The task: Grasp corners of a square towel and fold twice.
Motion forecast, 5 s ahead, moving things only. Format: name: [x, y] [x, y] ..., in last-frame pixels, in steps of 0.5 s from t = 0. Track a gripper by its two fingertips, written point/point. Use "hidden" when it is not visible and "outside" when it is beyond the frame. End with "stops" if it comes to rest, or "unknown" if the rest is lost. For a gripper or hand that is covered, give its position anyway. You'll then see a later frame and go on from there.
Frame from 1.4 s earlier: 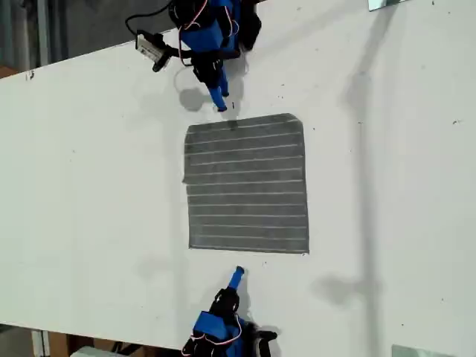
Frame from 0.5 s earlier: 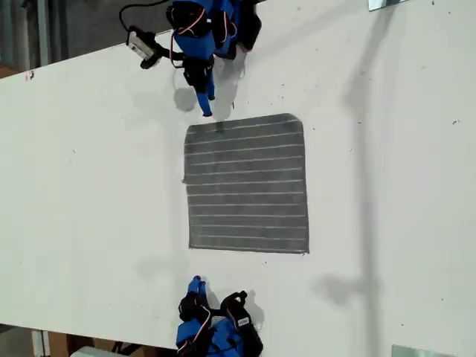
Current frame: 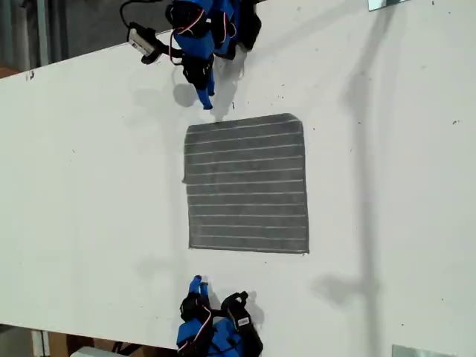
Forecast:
grey striped towel: [246, 186] [246, 186] [246, 186] [246, 186] [246, 186] [246, 186] [246, 186] [247, 187] [249, 190] [250, 194] [241, 196]
robot's left gripper: [200, 276]/[203, 280] [200, 270]/[205, 277] [200, 270]/[204, 276] [201, 270]/[205, 276] [214, 267]/[218, 273] [259, 259]/[257, 271] [297, 245]/[289, 260] [304, 240]/[296, 253] [311, 244]/[311, 244] [314, 241]/[314, 242] [250, 236]/[250, 236]
robot's right gripper: [212, 94]/[208, 104] [234, 110]/[241, 127] [278, 110]/[293, 127] [283, 115]/[297, 131] [286, 121]/[286, 121] [286, 122]/[286, 122] [287, 123]/[287, 123] [291, 123]/[291, 123] [291, 123]/[291, 123] [281, 125]/[281, 125] [234, 138]/[234, 139]

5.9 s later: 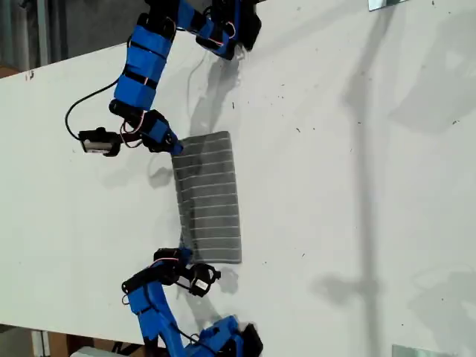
grey striped towel: [208, 199] [210, 200] [211, 202] [213, 203] [214, 203] [215, 203] [217, 204] [218, 205] [212, 183] [213, 156] [210, 158]
robot's left gripper: [191, 247]/[191, 247] [179, 243]/[179, 243] [196, 242]/[196, 242] [217, 255]/[217, 255] [221, 253]/[221, 253] [224, 251]/[224, 252] [205, 259]/[203, 268] [201, 270]/[200, 279] [211, 270]/[211, 279] [215, 264]/[215, 272] [215, 262]/[214, 270]
robot's right gripper: [178, 144]/[178, 145] [176, 144]/[176, 144] [188, 144]/[188, 144] [209, 136]/[209, 136] [221, 136]/[221, 136] [223, 135]/[225, 140] [210, 127]/[219, 148] [210, 130]/[219, 151] [212, 125]/[212, 126] [227, 89]/[227, 90] [197, 109]/[197, 110]

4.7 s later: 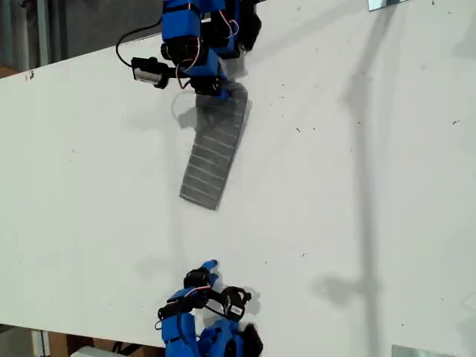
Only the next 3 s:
grey striped towel: [214, 147] [208, 163] [202, 179] [202, 183] stops
robot's left gripper: [214, 263]/[214, 271] [215, 262]/[214, 271] [214, 262]/[214, 271] [214, 263]/[214, 271] [214, 263]/[214, 272] [220, 267]/[222, 274] [225, 268]/[227, 274]
robot's right gripper: [223, 87]/[223, 87] [191, 130]/[191, 131] [190, 181]/[190, 182] [171, 193]/[178, 209] [202, 141]/[206, 160] [245, 110]/[246, 132] [241, 91]/[238, 108]

